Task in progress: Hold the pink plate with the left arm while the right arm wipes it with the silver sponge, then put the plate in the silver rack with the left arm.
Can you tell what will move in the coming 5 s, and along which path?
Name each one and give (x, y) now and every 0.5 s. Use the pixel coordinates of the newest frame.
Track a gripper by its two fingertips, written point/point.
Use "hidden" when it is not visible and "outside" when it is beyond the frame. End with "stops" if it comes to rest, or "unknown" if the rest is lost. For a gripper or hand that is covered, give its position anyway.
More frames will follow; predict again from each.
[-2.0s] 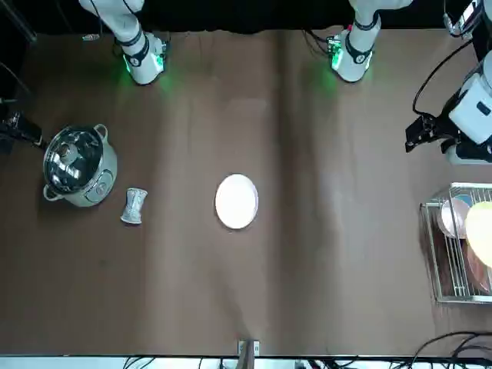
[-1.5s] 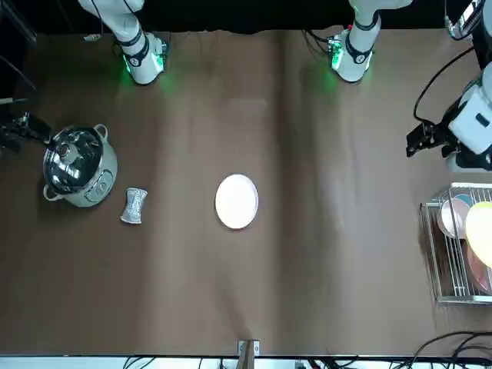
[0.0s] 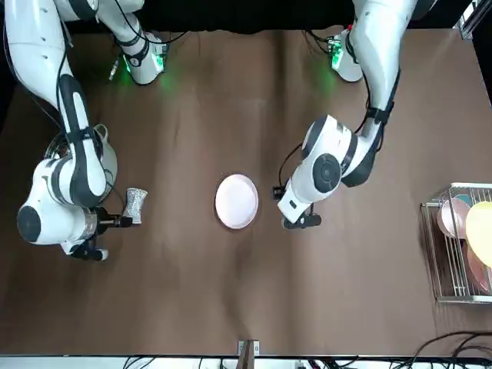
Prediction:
silver sponge: (134, 206) (134, 206) (134, 206) (134, 205) (140, 207) (162, 208) (198, 202) (219, 197) (228, 194) (236, 192) (237, 191)
left gripper: (132, 224)/(131, 219) (136, 214)/(136, 208) (138, 211)/(138, 204) (136, 209)/(136, 205) (141, 211)/(141, 207) (163, 211)/(163, 208) (199, 205)/(199, 201) (220, 200)/(220, 196) (229, 197)/(229, 194) (239, 195)/(239, 191) (240, 194)/(240, 191)
right gripper: (273, 198)/(273, 190) (250, 198)/(250, 190) (248, 198)/(248, 190) (248, 195)/(248, 191) stops

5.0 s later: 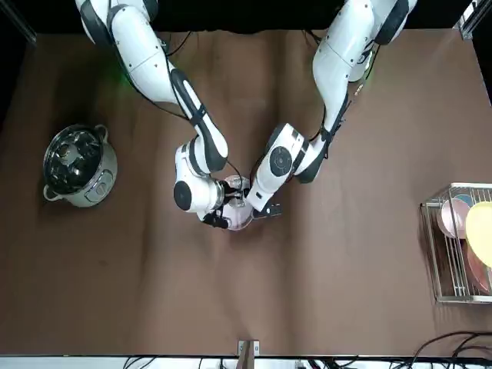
silver sponge: (237, 191) (227, 198) (226, 208) (236, 211) (239, 199) (233, 194) (226, 202) (234, 210) (240, 208) (239, 192) (234, 188)
left gripper: (240, 194)/(240, 191) (232, 203)/(232, 199) (229, 211)/(230, 207) (239, 212)/(239, 209) (243, 202)/(243, 198) (237, 198)/(237, 194) (229, 206)/(229, 202) (235, 212)/(235, 208) (241, 211)/(241, 207) (240, 196)/(240, 192) (236, 193)/(236, 189)

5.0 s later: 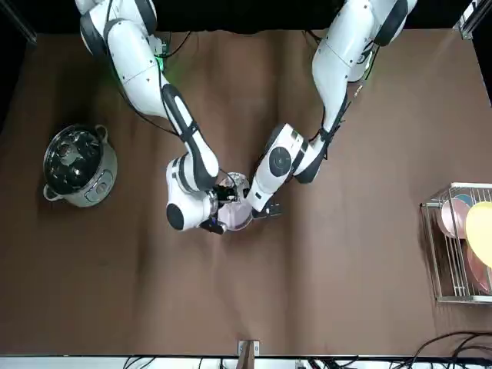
pink plate: (234, 203) (234, 205) (254, 208) (297, 213) (368, 221) (431, 230) (485, 238) (488, 234) (490, 231) stops
silver sponge: (234, 188) (200, 184) (166, 185) (141, 189) (134, 194) stops
left gripper: (236, 193)/(236, 189) (203, 191)/(201, 187) (168, 193)/(167, 189) (144, 197)/(142, 193) (138, 201)/(136, 196) (131, 200)/(129, 192) (122, 197)/(120, 186) (95, 178)/(95, 168) (69, 159)/(69, 150) (54, 141)/(55, 134) (52, 126)/(53, 119)
right gripper: (244, 194)/(244, 191) (245, 196)/(245, 193) (266, 199)/(266, 196) (313, 203)/(313, 199) (391, 209)/(391, 204) outside outside outside outside outside outside

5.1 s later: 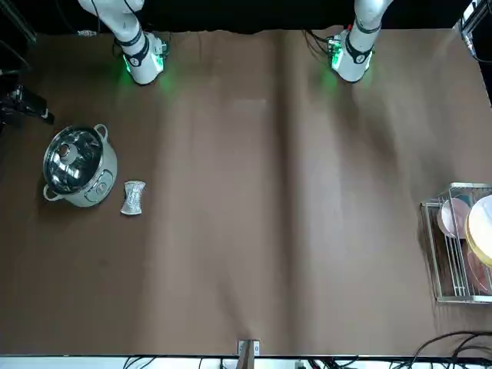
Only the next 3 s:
left gripper: (52, 124)/(53, 117) (40, 133)/(42, 126) (50, 138)/(52, 131) (51, 139)/(53, 133) stops
right gripper: outside outside outside outside (427, 230)/(425, 218) (407, 199)/(406, 185) (405, 171)/(404, 156)

